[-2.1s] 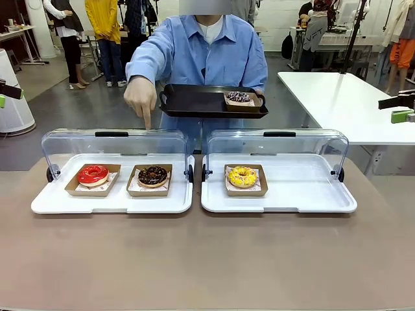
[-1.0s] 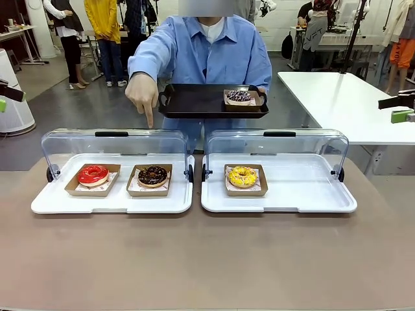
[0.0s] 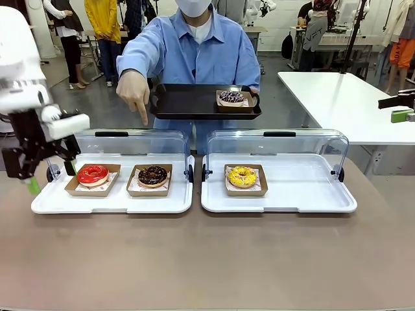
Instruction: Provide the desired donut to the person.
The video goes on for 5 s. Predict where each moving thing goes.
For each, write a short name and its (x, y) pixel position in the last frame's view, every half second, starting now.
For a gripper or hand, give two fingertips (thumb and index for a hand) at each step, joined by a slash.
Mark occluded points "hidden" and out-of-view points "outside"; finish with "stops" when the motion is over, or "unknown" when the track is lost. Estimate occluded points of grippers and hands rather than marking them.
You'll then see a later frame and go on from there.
robot's left gripper: (37, 193)/(71, 176) (61, 212)/(90, 191) (90, 200)/(107, 178) (87, 204)/(106, 182) (89, 205)/(108, 182) (107, 205)/(122, 181) (119, 210)/(132, 187) (123, 204)/(135, 181) (124, 202)/(135, 180) (127, 200)/(136, 179) (127, 203)/(135, 183)

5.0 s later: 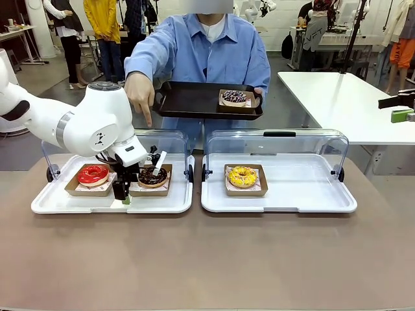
chocolate donut in brown paper box: (150, 179) (149, 179) (148, 179) (147, 178) (149, 178) (156, 179) (158, 154) (160, 130) (163, 115) stops
black serving tray: (208, 100) (208, 100) (208, 100) (207, 100) (206, 100) (206, 101) (206, 101) (208, 102) (209, 102) (207, 104) (205, 111)
white-sprinkled donut in brown paper box: (237, 101) (237, 101) (236, 101) (236, 101) (235, 102) (235, 102) (235, 102) (237, 103) (237, 102) (237, 103) (237, 110)
hand on the left: (150, 106)/(150, 127) (150, 105)/(149, 127) (150, 105)/(149, 126) (149, 105)/(148, 126) (147, 103)/(146, 124) (145, 97)/(144, 115) (148, 91)/(144, 106) (155, 87)/(150, 102) (160, 86)/(154, 100) (159, 89)/(152, 101) (152, 96)/(145, 108)
robot's left gripper: (127, 203)/(135, 183) (130, 200)/(133, 192) (132, 196)/(132, 195) (132, 194)/(133, 194) (133, 194)/(134, 194) (135, 192)/(135, 192) (134, 163)/(134, 163) (139, 126)/(139, 126) stops

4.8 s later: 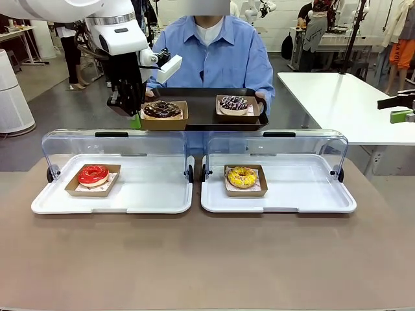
chocolate donut in brown paper box: (163, 115) (164, 114) (169, 108) (169, 104) (172, 104) (174, 104) (172, 105) (169, 106) (168, 106) (169, 104) (171, 101)
black serving tray: (205, 110) (204, 113) (202, 111) (200, 111) (199, 110) (198, 109) (195, 109) (193, 109) (193, 108) (194, 107) (196, 104)
white-sprinkled donut in brown paper box: (237, 109) (237, 112) (237, 111) (235, 110) (233, 109) (232, 108) (230, 107) (228, 107) (227, 107) (228, 105) (229, 102)
hand on the left: (153, 95)/(146, 106) (151, 97)/(143, 109) (148, 98)/(141, 111) (146, 98)/(141, 113) (145, 98)/(141, 113) (144, 97)/(141, 112) (142, 98)/(139, 112) (140, 98)/(137, 112) (139, 98)/(136, 112) (141, 96)/(137, 110) (146, 92)/(139, 107)
hand on the right: (255, 93)/(261, 107) (257, 96)/(262, 109) (257, 95)/(261, 109) (255, 95)/(260, 109) (254, 94)/(258, 107) (253, 93)/(257, 107) (250, 92)/(254, 106) (247, 92)/(252, 106) (246, 91)/(251, 105) (246, 90)/(251, 104) (248, 89)/(253, 102)
robot's left gripper: (139, 127)/(139, 126) (139, 127)/(139, 127) (146, 118)/(147, 118) (149, 113)/(149, 113) (154, 112)/(154, 112) (152, 115)/(157, 110) (153, 113)/(159, 106) (149, 113)/(161, 100) (148, 110)/(161, 95) (111, 95)/(130, 78) (59, 112)/(83, 91)

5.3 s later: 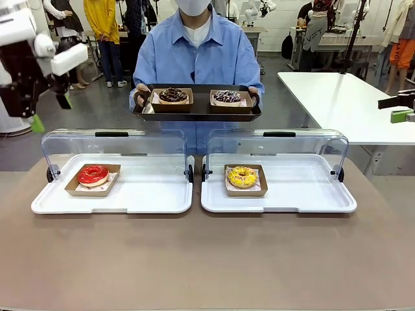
chocolate donut in brown paper box: (172, 100) (195, 95) (248, 92) (294, 89) (326, 87) (345, 93) (354, 101) (355, 108) (358, 112) (361, 115) (361, 115)
black serving tray: (197, 103) (220, 97) (267, 93) (298, 88) (321, 85) (339, 89) (347, 97) (349, 104) (351, 108) (353, 111) (353, 111)
white-sprinkled donut in brown paper box: (230, 101) (248, 93) (292, 86) (311, 79) (322, 77) (333, 81) (340, 89) (343, 95) (344, 99) (346, 102) (346, 102)
hand on the left: (148, 90)/(141, 105) (171, 89)/(165, 103) (216, 89)/(222, 102) (268, 90)/(280, 100) (310, 91)/(323, 99) (336, 97)/(347, 104) (347, 107)/(355, 113) (357, 117)/(358, 123) (361, 121)/(363, 126) (364, 123)/(368, 129) (364, 123)/(368, 129)
hand on the right: (249, 87)/(254, 101) (263, 81)/(270, 92) (297, 74)/(304, 83) (305, 69)/(311, 76) (309, 68)/(315, 74) (314, 73)/(320, 79) (324, 81)/(325, 86) (327, 88)/(328, 91) (328, 91)/(329, 95) stops
robot's left gripper: (43, 129)/(69, 108) (34, 152)/(60, 132) (35, 152)/(61, 133) (36, 152)/(61, 133) (39, 136)/(51, 115) (14, 138)/(20, 116) outside outside/(3, 117) stops

